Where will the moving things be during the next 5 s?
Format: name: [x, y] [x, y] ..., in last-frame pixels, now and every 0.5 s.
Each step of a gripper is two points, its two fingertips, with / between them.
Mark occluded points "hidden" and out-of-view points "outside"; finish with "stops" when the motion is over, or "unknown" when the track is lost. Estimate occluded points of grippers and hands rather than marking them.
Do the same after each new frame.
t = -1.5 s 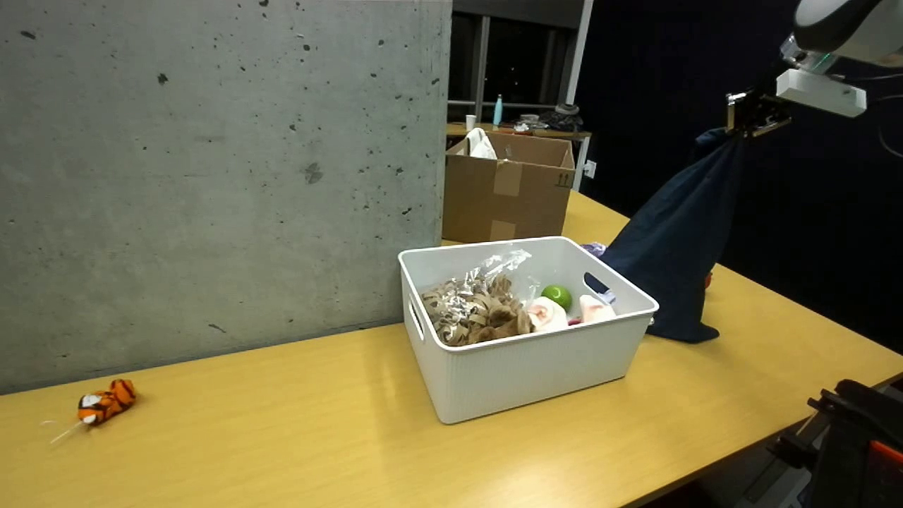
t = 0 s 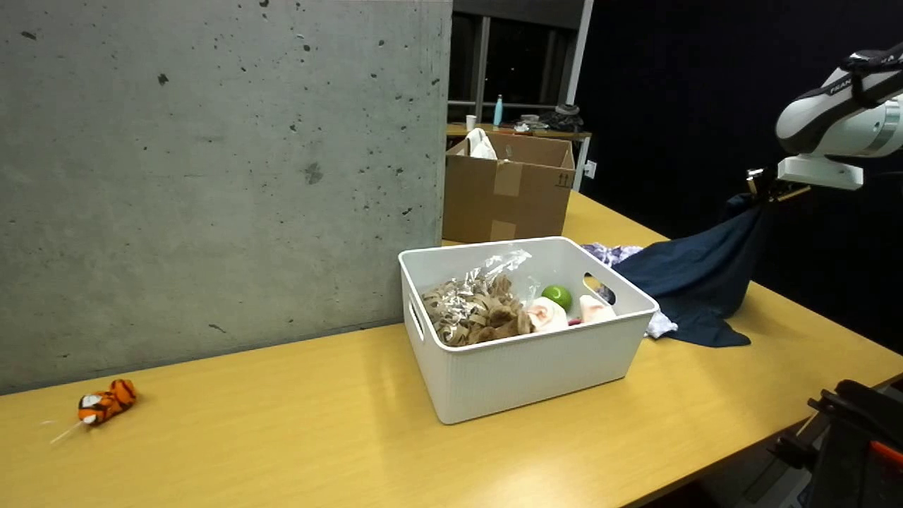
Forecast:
purple checkered cloth: [626, 284] [628, 285] [630, 287] [632, 288] [632, 288] [633, 288] [638, 290] [644, 291] [647, 292] stops
gripper: [756, 206]/[754, 206] [714, 219]/[708, 218] [726, 216]/[702, 213] [714, 216]/[685, 212] [724, 254]/[693, 249] [739, 266]/[706, 261] [733, 267]/[707, 262] [730, 273]/[723, 271] [748, 280]/[744, 279] [762, 267]/[737, 263] [754, 246]/[720, 239]

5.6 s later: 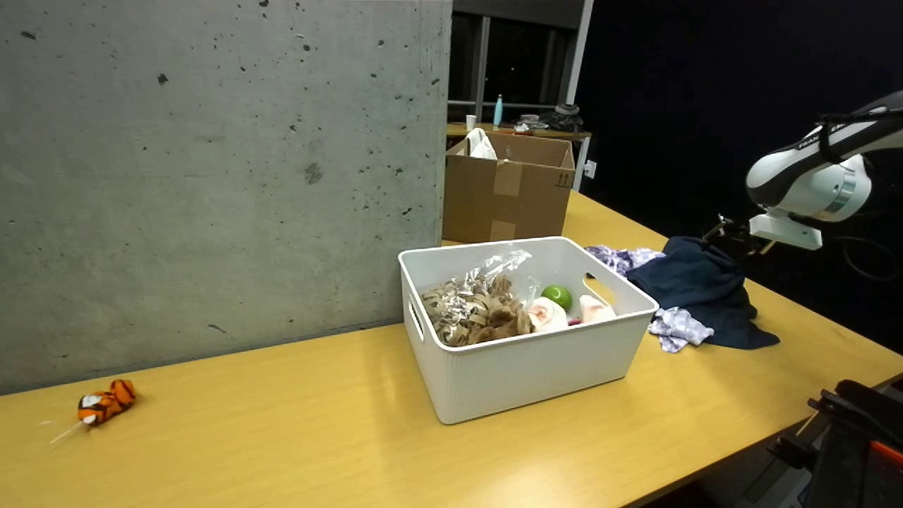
dark navy garment: [697, 289] [697, 291] [700, 292] [701, 293] [699, 278] [695, 256] [692, 233] [681, 173] [669, 107] [618, 87] [571, 123]
purple checkered cloth: [652, 294] [652, 294] [653, 294] [654, 292] [657, 289] [660, 284] [663, 279] [655, 252] [645, 223] [605, 212] [601, 244]
gripper: [737, 258]/[704, 250] [730, 274]/[697, 266] [732, 282]/[699, 273] [718, 287]/[693, 280] [714, 279]/[703, 276] [722, 245]/[712, 242] [718, 196]/[708, 194] [712, 136]/[701, 134] [704, 57]/[694, 53] [645, 4]/outside [593, 46]/[584, 41]

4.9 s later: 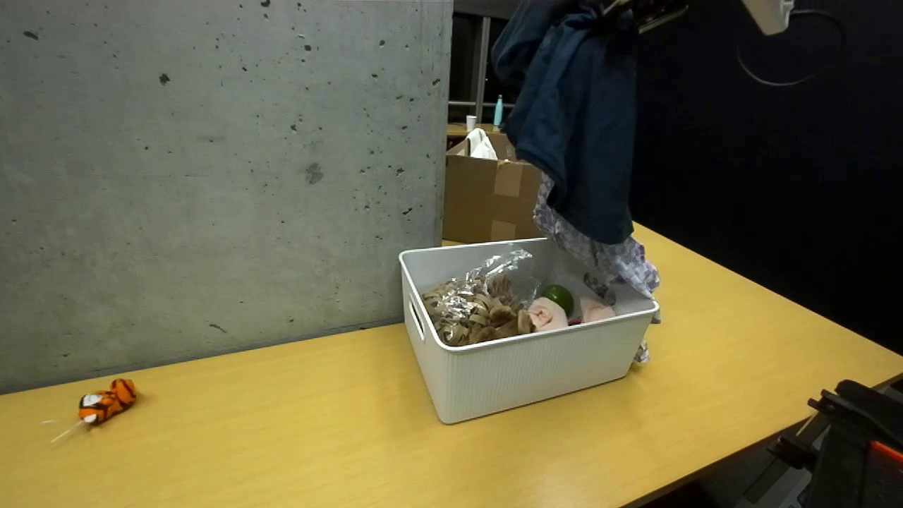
dark navy garment: [573, 110] [562, 204] [550, 275] [539, 293] [541, 297] [542, 298] [542, 298] [542, 298] [542, 298] [545, 297] [551, 295]
purple checkered cloth: [600, 240] [607, 270] [612, 281] [608, 281] [605, 279] [604, 278] [604, 278] [604, 277] [604, 275] [615, 261] [642, 226]
gripper: [599, 37]/[590, 32] [573, 144]/[565, 143] [560, 244]/[553, 247] [536, 261]/[526, 263] [575, 241]/[552, 239] [654, 245]/[627, 244] [650, 267]/[622, 268] [638, 273]/[617, 274] [627, 272]/[624, 272] [645, 221]/[644, 221] [699, 137]/[699, 137]

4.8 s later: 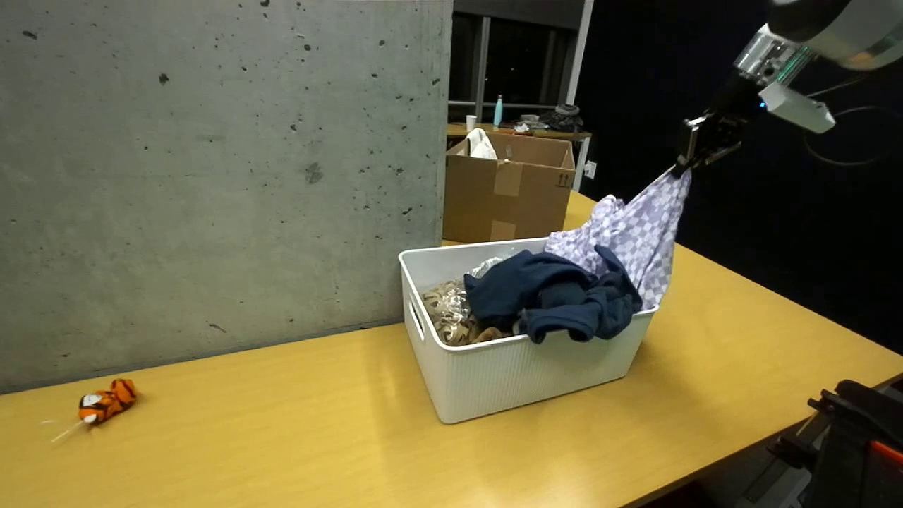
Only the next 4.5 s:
purple checkered cloth: [631, 243] [658, 200] [689, 163] [747, 159] [793, 199] [727, 246] [670, 291] [669, 317] stops
gripper: [677, 176]/[676, 176] [722, 76]/[721, 75] outside outside [825, 37]/[824, 37] [729, 111]/[728, 110] [696, 225]/[696, 225] [660, 268]/[659, 268] [644, 287]/[639, 286] [675, 271]/[649, 266]

